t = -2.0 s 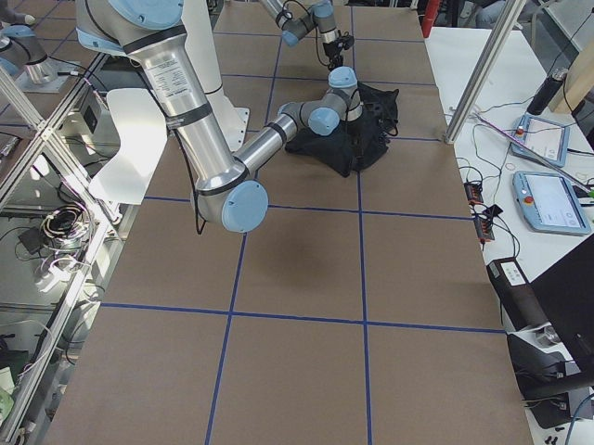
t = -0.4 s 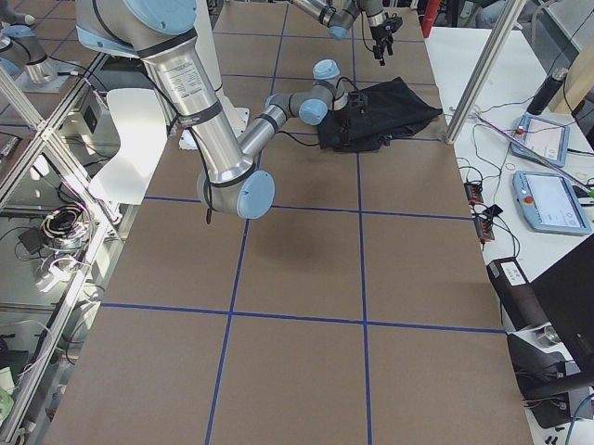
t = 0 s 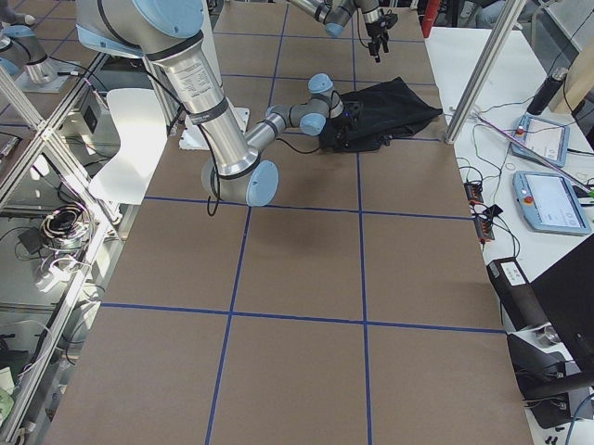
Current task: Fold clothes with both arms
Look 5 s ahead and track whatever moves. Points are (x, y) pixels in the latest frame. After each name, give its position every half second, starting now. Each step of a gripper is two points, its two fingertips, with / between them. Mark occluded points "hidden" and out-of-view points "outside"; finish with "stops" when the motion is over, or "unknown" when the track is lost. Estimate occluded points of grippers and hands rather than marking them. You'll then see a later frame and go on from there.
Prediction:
black garment: (375, 115) (375, 115) (375, 115) (375, 115) (374, 115) (365, 118) (356, 121) (351, 123) stops
robot's right gripper: (351, 130)/(348, 147) (349, 138)/(346, 152) (346, 142)/(343, 155) (343, 143)/(341, 151) (339, 146)/(339, 147) (321, 138)/(321, 139) (298, 134)/(298, 134) (297, 131)/(297, 133) (315, 120)/(314, 133) (317, 124)/(318, 137) (307, 125)/(310, 137)

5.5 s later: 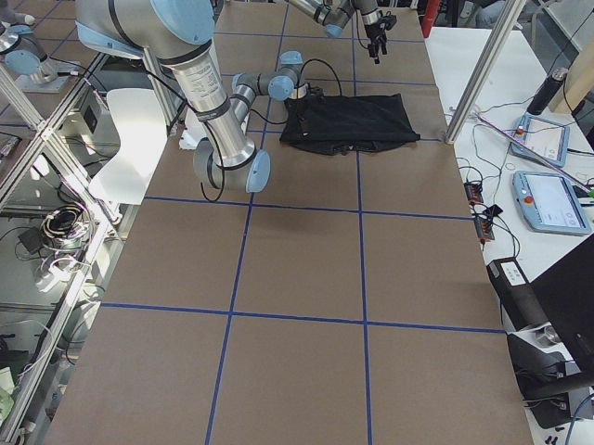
robot's right gripper: (301, 129)/(305, 139) (301, 135)/(306, 142) (302, 137)/(307, 143) (303, 141)/(306, 144) (301, 150)/(303, 152) (309, 139)/(312, 143) (319, 127)/(325, 136) (325, 132)/(331, 140) (328, 138)/(336, 145) (336, 151)/(345, 158) (340, 150)/(349, 159)

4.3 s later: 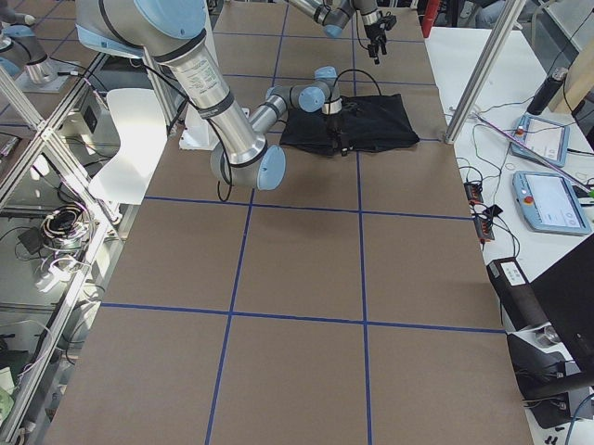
robot's left gripper: (384, 57)/(377, 66) (383, 57)/(377, 66) (383, 57)/(376, 66) (383, 57)/(376, 66) (381, 57)/(375, 66) (380, 57)/(373, 65) (380, 56)/(373, 65) (377, 56)/(372, 64) (349, 62)/(344, 67) (319, 71)/(315, 74) (297, 81)/(294, 84)
robot's right gripper: (334, 146)/(342, 153) (337, 156)/(347, 164) (350, 135)/(358, 144) (364, 126)/(370, 136) (373, 130)/(377, 140) (378, 142)/(383, 151) (384, 164)/(393, 173) (376, 150)/(383, 161) (348, 139)/(351, 154) (321, 127)/(321, 144) (305, 133)/(305, 152)

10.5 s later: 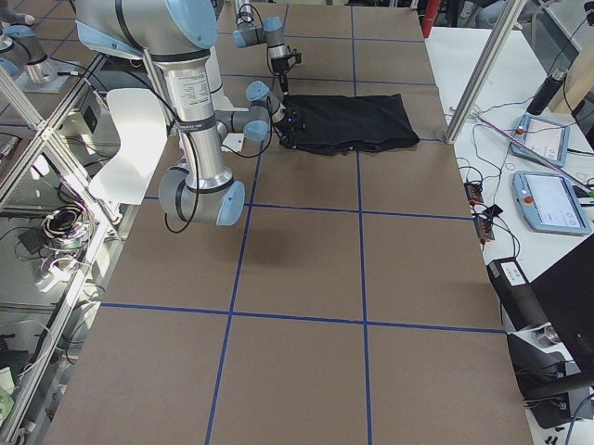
black garment: (348, 123) (348, 123) (348, 123) (348, 123) (348, 123) (343, 123) (329, 124) (321, 125) (329, 128) (336, 130) (342, 132)
robot's left gripper: (287, 101)/(287, 101) (287, 101)/(287, 101) (287, 102)/(287, 102) (287, 102)/(287, 102) (287, 102)/(287, 102) (284, 99)/(284, 99) (275, 85)/(275, 85) (267, 74)/(267, 74) (282, 76)/(282, 76) (313, 83)/(313, 83) (338, 85)/(338, 85)
robot's right gripper: (305, 133)/(299, 148) (304, 137)/(298, 151) (304, 138)/(299, 149) (302, 140)/(299, 145) (301, 141)/(300, 143) (297, 137)/(297, 138) (273, 129)/(273, 130) (272, 119)/(271, 120) (287, 119)/(287, 120) (314, 119)/(314, 120) (335, 123)/(335, 125)

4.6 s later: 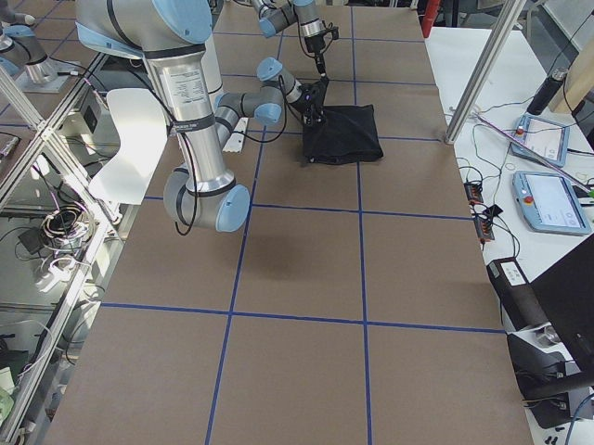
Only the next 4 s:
black garment: (338, 131) (343, 132) (348, 134) (353, 135) stops
robot's left gripper: (320, 83)/(320, 83) (342, 86)/(342, 86) (350, 92)/(350, 92) (354, 99)/(354, 99) (357, 100)/(357, 100) (357, 81)/(355, 87) (355, 71)/(350, 79) stops
robot's right gripper: (320, 120)/(320, 121) (339, 125)/(339, 127) (356, 133)/(355, 134) (364, 140)/(364, 141) (371, 142)/(370, 144) (374, 119)/(370, 135) (353, 114)/(351, 130) (354, 128)/(354, 129) (364, 136)/(364, 136)

